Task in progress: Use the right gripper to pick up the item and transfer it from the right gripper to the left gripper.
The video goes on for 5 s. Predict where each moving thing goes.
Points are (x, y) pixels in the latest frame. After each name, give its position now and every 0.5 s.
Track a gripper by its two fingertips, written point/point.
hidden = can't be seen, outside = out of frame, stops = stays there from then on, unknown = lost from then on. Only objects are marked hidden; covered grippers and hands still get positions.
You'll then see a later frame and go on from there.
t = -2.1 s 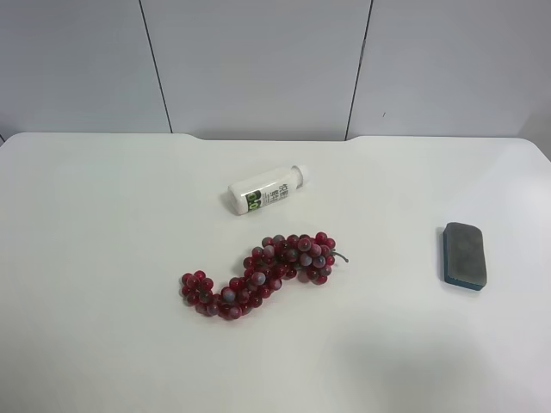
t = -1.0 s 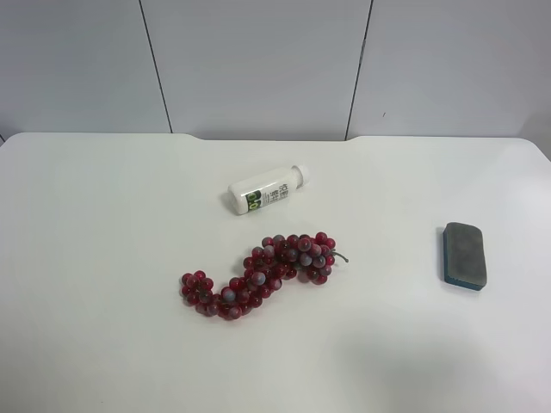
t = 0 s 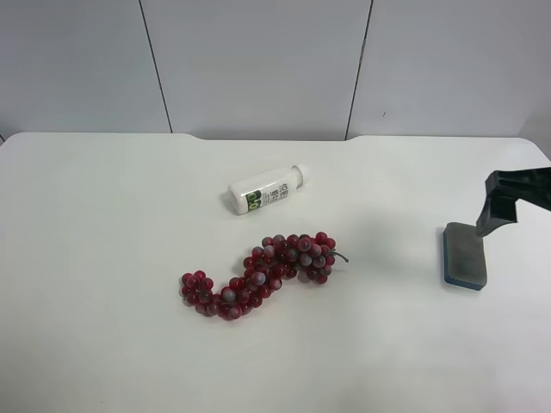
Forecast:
gray and blue board eraser: (465, 256) (465, 256) (465, 256) (465, 256) (465, 255) (468, 255) (463, 249) (410, 219) (358, 188) (307, 163) (257, 175)
right gripper: (479, 236)/(549, 251) (447, 257)/(527, 271) (429, 267)/(505, 279) (424, 277)/(494, 286) (434, 281)/(484, 286) (442, 282)/(491, 285) (443, 279)/(489, 279) (400, 255)/(440, 244) (358, 230)/(390, 209) (316, 211)/(343, 179) (278, 229)/(307, 191)

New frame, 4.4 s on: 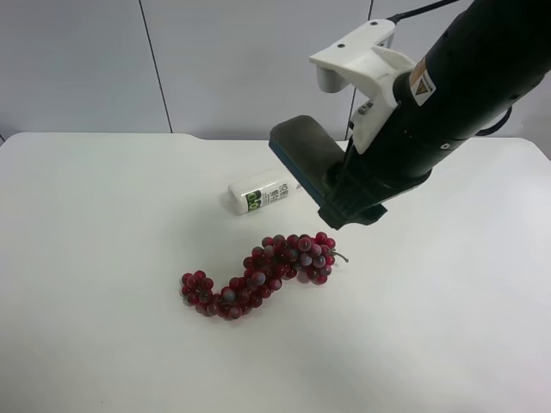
gray and blue board eraser: (313, 162) (263, 174) (213, 186) (184, 175) (158, 145) (132, 117) (139, 112) (148, 104) stops
left gripper: outside outside (77, 119)/(18, 179) (108, 96)/(60, 162) (118, 94)/(84, 150) (127, 92)/(107, 137) (128, 94)/(109, 129) (129, 85)/(112, 122) stops
right gripper: (320, 209)/(347, 178) (283, 227)/(312, 189) (245, 245)/(276, 200) (215, 242)/(250, 194) (180, 222)/(221, 173) (145, 203)/(195, 152) (120, 214)/(213, 120) (184, 261)/(260, 126) (430, 354)/(435, 198) outside outside

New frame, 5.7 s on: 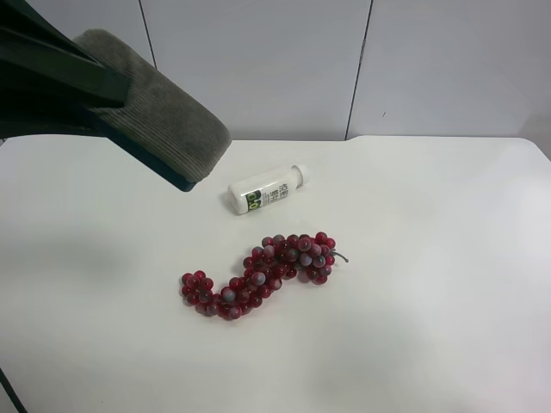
gray and blue board eraser: (150, 109) (148, 110) (161, 139) (164, 174) (147, 204) (134, 215) (140, 223) (143, 227) stops
left gripper: (127, 92)/(109, 127) (127, 95)/(109, 127) (149, 131)/(133, 151) (159, 170)/(145, 181) (144, 200)/(131, 210) (128, 192)/(108, 204) (128, 158)/(90, 175) (96, 109)/(46, 137) (53, 70)/(0, 108) outside outside

